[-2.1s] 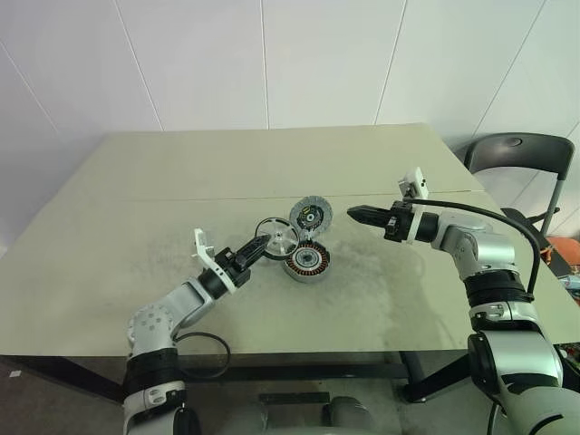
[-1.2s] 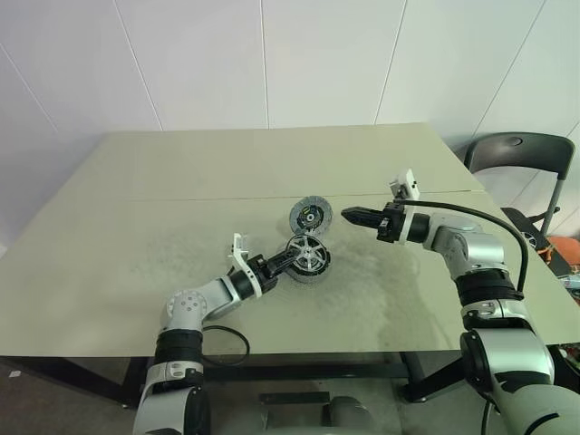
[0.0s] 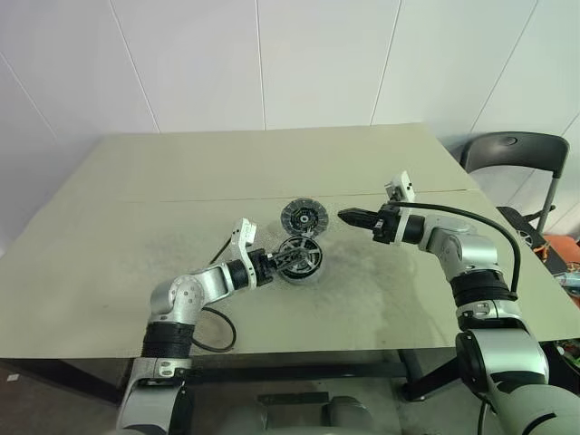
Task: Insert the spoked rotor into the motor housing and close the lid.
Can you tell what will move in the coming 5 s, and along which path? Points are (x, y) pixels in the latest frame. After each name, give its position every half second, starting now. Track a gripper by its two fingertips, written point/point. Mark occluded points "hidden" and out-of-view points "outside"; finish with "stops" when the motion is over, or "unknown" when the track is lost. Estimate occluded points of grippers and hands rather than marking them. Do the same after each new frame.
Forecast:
spoked rotor: (300, 256) (308, 262) stops
round grey motor lid: (304, 218) (319, 220) stops
left gripper: (306, 250)/(302, 257) (277, 247)/(251, 240) (274, 234)/(246, 225) (275, 233)/(246, 225) (275, 237)/(248, 227) (279, 248)/(253, 230) (280, 248)/(255, 229) (282, 250)/(257, 230) (284, 253)/(259, 233) (287, 256)/(262, 236) (290, 258)/(265, 237)
right gripper: (337, 213)/(339, 216) (314, 227)/(317, 226) (284, 266)/(286, 264) (287, 266)/(289, 263) (298, 257)/(301, 255) (301, 236)/(305, 231) (312, 217)/(319, 204) (315, 213)/(325, 196) (315, 214)/(325, 197) (315, 215)/(325, 197) (309, 275)/(314, 245)

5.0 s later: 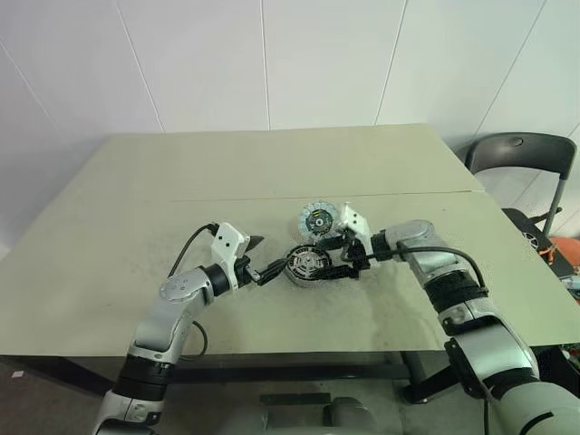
round grey motor lid: (320, 221) (321, 222) (322, 222) (322, 222) (322, 221) (322, 221) (321, 221) (320, 221) (318, 221) (313, 223) (304, 240)
right gripper: (309, 275)/(314, 245) (309, 275)/(314, 245) (305, 265)/(308, 261) (305, 243)/(308, 241) (327, 159)/(329, 161) (333, 171)/(336, 170) (338, 185)/(340, 184) (342, 198)/(345, 197) (334, 208)/(337, 206) (322, 219)/(325, 218) (311, 234)/(314, 232)

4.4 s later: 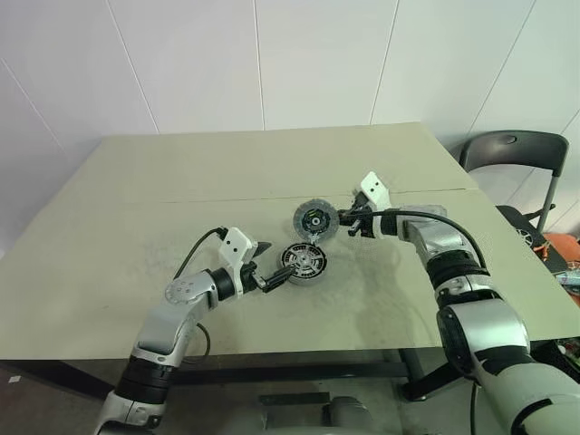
round grey motor lid: (315, 220) (306, 237) (296, 253) (297, 257) (297, 257) (298, 256) stops
left gripper: (296, 267)/(273, 244) (295, 268)/(271, 244) (293, 268)/(270, 244) (279, 263)/(255, 240) (264, 257)/(239, 235) (256, 254)/(232, 233) (250, 250)/(225, 229) (245, 245)/(218, 225) (247, 244)/(221, 223) (247, 244)/(221, 223) (263, 244)/(237, 223)
right gripper: (324, 217)/(327, 215) (314, 231)/(316, 229) (303, 246)/(305, 244) (294, 246)/(300, 236) (286, 258)/(297, 236) (287, 262)/(296, 239) (290, 262)/(298, 239) stops

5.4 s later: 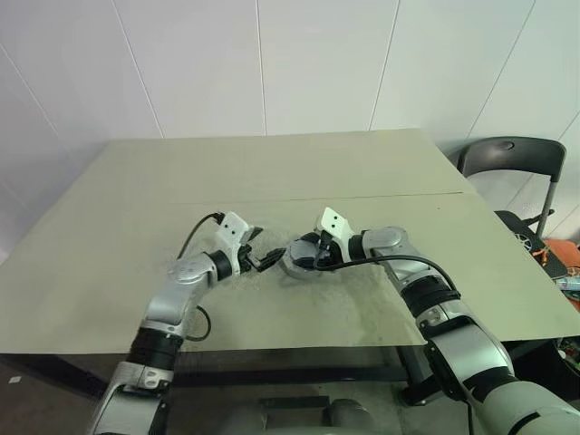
round motor housing: (303, 260) (303, 260) (304, 260) (304, 260) (304, 260) (297, 261) (289, 260) (283, 258) (279, 250) (282, 230) (283, 215)
round grey motor lid: (303, 256) (303, 256) (304, 256) (304, 256) (304, 256) (297, 256) (289, 255) (283, 252) (278, 244) (281, 223) (283, 208)
left gripper: (286, 248)/(264, 228) (295, 237)/(281, 237) (304, 252)/(294, 249) (306, 253)/(295, 249) (308, 254)/(296, 250) (296, 248)/(285, 246) (285, 243)/(276, 241) (283, 232)/(272, 232) (266, 216)/(256, 218) (238, 211)/(231, 215) (246, 206)/(242, 216)
right gripper: (293, 262)/(301, 238) (293, 262)/(301, 238) (295, 263)/(303, 239) (313, 239)/(327, 222) (314, 242)/(323, 239) (301, 256)/(308, 264) (292, 260)/(302, 271) (288, 260)/(299, 270) (286, 252)/(296, 263) (289, 232)/(296, 245) (290, 218)/(296, 234)

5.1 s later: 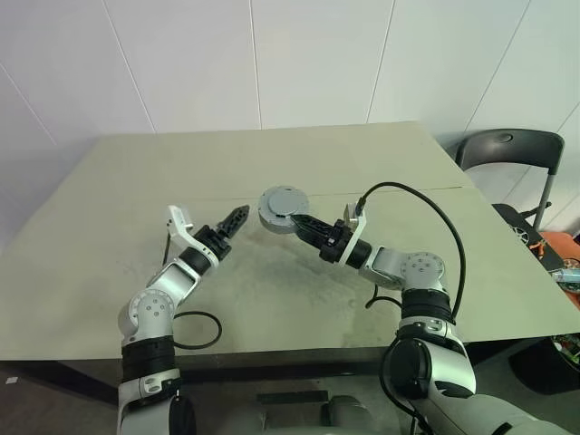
round motor housing: (284, 213) (275, 216) (270, 214) (269, 210) (254, 212) (217, 221) (181, 230) (174, 238) (158, 246) (138, 246) (140, 243)
round grey motor lid: (284, 206) (275, 210) (270, 209) (269, 206) (254, 207) (217, 216) (181, 224) (174, 231) (157, 239) (138, 240) (139, 238)
left gripper: (249, 205)/(246, 216) (276, 205)/(270, 218) (287, 204)/(279, 219) (285, 201)/(279, 217) (269, 200)/(264, 218) (231, 207)/(227, 225) (193, 213)/(191, 233) (186, 220)/(185, 240) (173, 217)/(168, 242) (157, 213)/(141, 227) (161, 195)/(129, 200)
right gripper: (290, 216)/(295, 232) (283, 221)/(288, 236) (279, 222)/(284, 236) (278, 219)/(283, 233) (278, 214)/(282, 228) (279, 209)/(281, 225) (280, 204)/(280, 222) (280, 203)/(280, 220) (278, 204)/(277, 220) (285, 204)/(289, 211) (288, 206)/(299, 199)

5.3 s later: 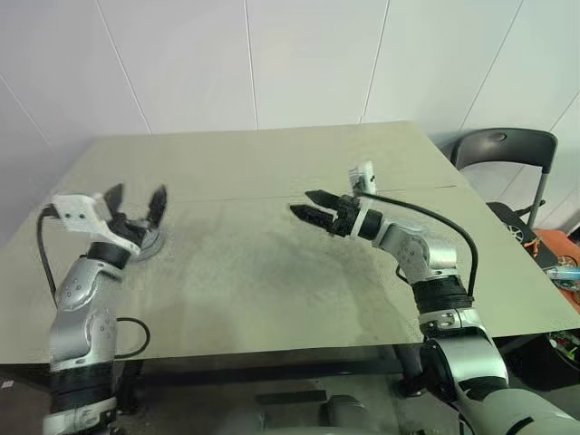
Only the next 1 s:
left gripper: (164, 185)/(122, 183) (195, 226)/(160, 211) (200, 247)/(169, 228)
right gripper: (289, 207)/(304, 192) (287, 237)/(299, 214) (288, 256)/(298, 228)

